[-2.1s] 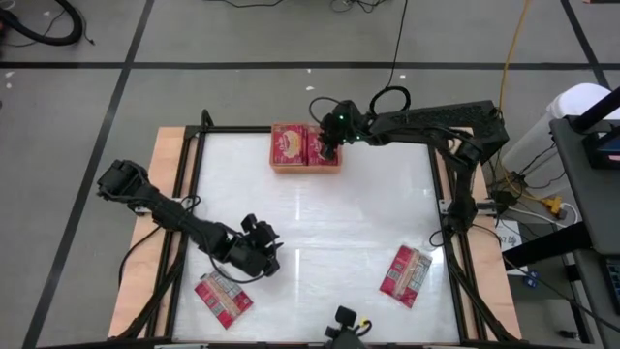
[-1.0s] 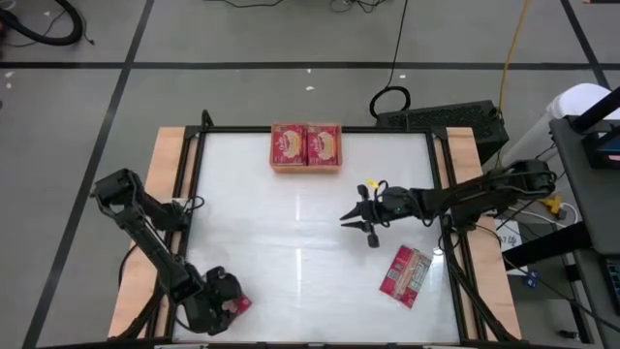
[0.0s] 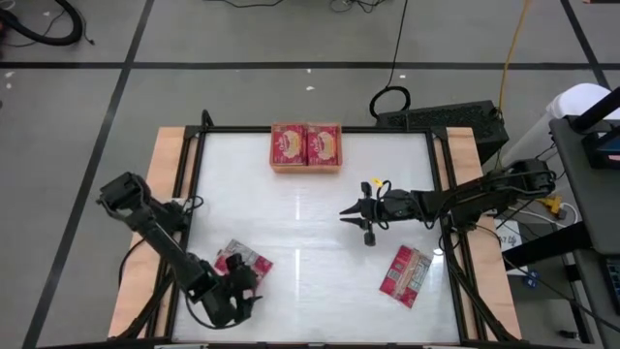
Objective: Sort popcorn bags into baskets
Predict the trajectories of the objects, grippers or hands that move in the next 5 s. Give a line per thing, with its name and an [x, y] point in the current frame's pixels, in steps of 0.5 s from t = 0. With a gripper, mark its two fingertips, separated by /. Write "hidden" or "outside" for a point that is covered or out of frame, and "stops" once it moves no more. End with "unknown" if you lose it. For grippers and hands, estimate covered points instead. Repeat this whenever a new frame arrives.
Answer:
red popcorn bag: [243, 264] [248, 261] [257, 247] [270, 240] [279, 237] [292, 223] [306, 207] [307, 206] [307, 200] [304, 193] [295, 166]
robot's left gripper: [260, 277]/[263, 297] [261, 275]/[262, 288] [268, 259]/[268, 259] [272, 231]/[272, 231] [277, 236]/[277, 236] [266, 209]/[271, 221] [271, 203]/[279, 217] [287, 195]/[291, 211] [294, 196]/[295, 203] [300, 196]/[300, 197] [290, 157]/[291, 158]
robot's right gripper: [339, 218]/[339, 214] [341, 219]/[341, 215] [335, 225]/[335, 220] [301, 233]/[301, 220] [286, 236]/[286, 226] [296, 220]/[296, 219] [312, 207]/[312, 207] [312, 206]/[312, 205] [312, 199]/[312, 198] [312, 195]/[313, 192] [327, 187]/[331, 177]

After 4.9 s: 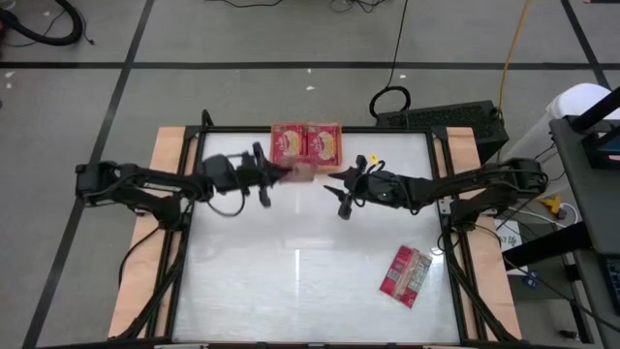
red popcorn bag: [295, 170] [291, 150] [288, 140] stops
robot's left gripper: [293, 169]/[293, 170] [284, 137]/[285, 138] [283, 136]/[284, 137] [279, 134]/[282, 136] [271, 128]/[279, 133] [272, 129]/[280, 134] [292, 148]/[297, 153] [287, 146]/[291, 151] [285, 143]/[289, 148] [305, 177]/[308, 184] [312, 201]/[314, 208]
robot's right gripper: [324, 185]/[328, 176] [333, 197]/[336, 187] [333, 198]/[337, 188] [334, 198]/[337, 188] [334, 198]/[337, 188] [335, 205]/[338, 195] [340, 211]/[343, 201] [341, 212]/[345, 203] [343, 216]/[347, 207] [379, 260]/[380, 251] [388, 262]/[386, 252]

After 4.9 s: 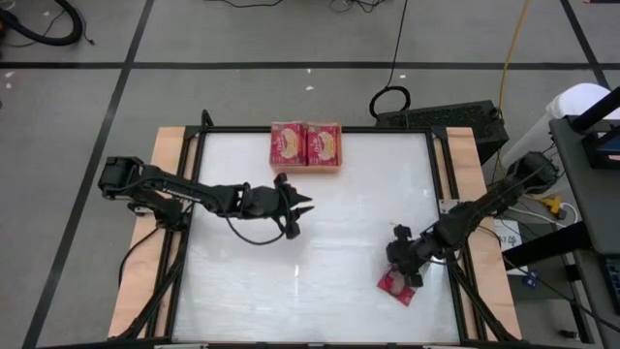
red popcorn bag: [405, 274] [383, 252] [383, 253] [371, 249] [359, 245] [347, 241] [352, 248] [357, 250] [358, 245] [355, 236] [353, 226]
robot's left gripper: [312, 198]/[314, 205] [312, 202]/[314, 209] [316, 205]/[317, 212] [318, 209]/[320, 215] [319, 215]/[321, 222] [331, 223]/[332, 241] [342, 226]/[340, 245] [355, 222]/[353, 241] [357, 238]/[354, 251] [356, 228]/[356, 228] [351, 216]/[351, 216]
robot's right gripper: [392, 269]/[391, 259] [368, 241]/[368, 231] [359, 250]/[359, 235] [356, 242]/[356, 241] [346, 231]/[346, 231] [353, 229]/[353, 229] [357, 236]/[357, 236] [355, 237]/[355, 237] [354, 236]/[354, 236] [361, 225]/[361, 222] [369, 238]/[372, 223]

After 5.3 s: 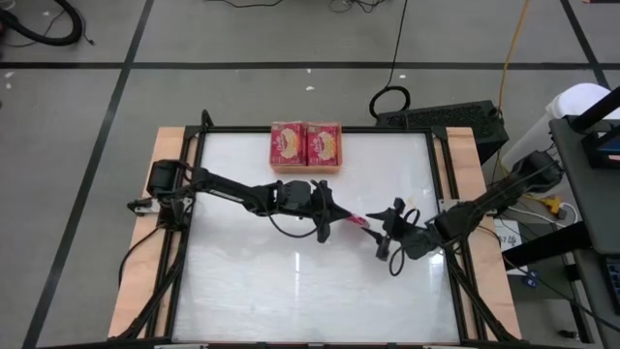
red popcorn bag: [352, 221] [344, 196] [336, 172] [323, 148] [321, 136] [324, 136] [323, 139] stops
robot's left gripper: [351, 214]/[351, 214] [349, 209]/[350, 216] [304, 172]/[309, 189] [302, 202]/[304, 213] [300, 216]/[301, 225] [300, 216]/[301, 225] [300, 216]/[301, 225] [301, 212]/[302, 222] [297, 203]/[299, 213] [285, 203]/[286, 204] [280, 204]/[280, 205]
robot's right gripper: [362, 227]/[367, 216] [356, 215]/[357, 213] [346, 178]/[346, 178] [332, 142]/[332, 141] [326, 129]/[326, 128] [331, 133]/[331, 133] [329, 133]/[330, 129] [331, 122]/[334, 114] [352, 171]/[352, 164] [364, 189]/[364, 188] [370, 201]/[370, 200]

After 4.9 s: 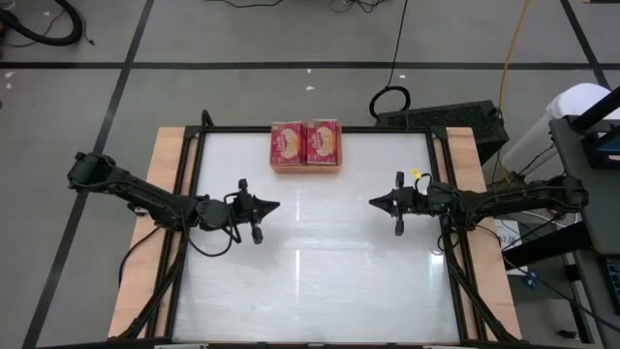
robot's left gripper: [281, 204]/[281, 204] [279, 204]/[280, 205] [279, 206]/[279, 207] [279, 207]/[279, 208] [279, 207]/[280, 208] [279, 207]/[280, 209] [275, 209]/[275, 211] [263, 214]/[264, 215] [248, 210]/[249, 212] [241, 205]/[240, 207] [242, 205]/[242, 207]
robot's right gripper: [369, 201]/[369, 200] [376, 213]/[376, 213] [386, 214]/[386, 214] stops

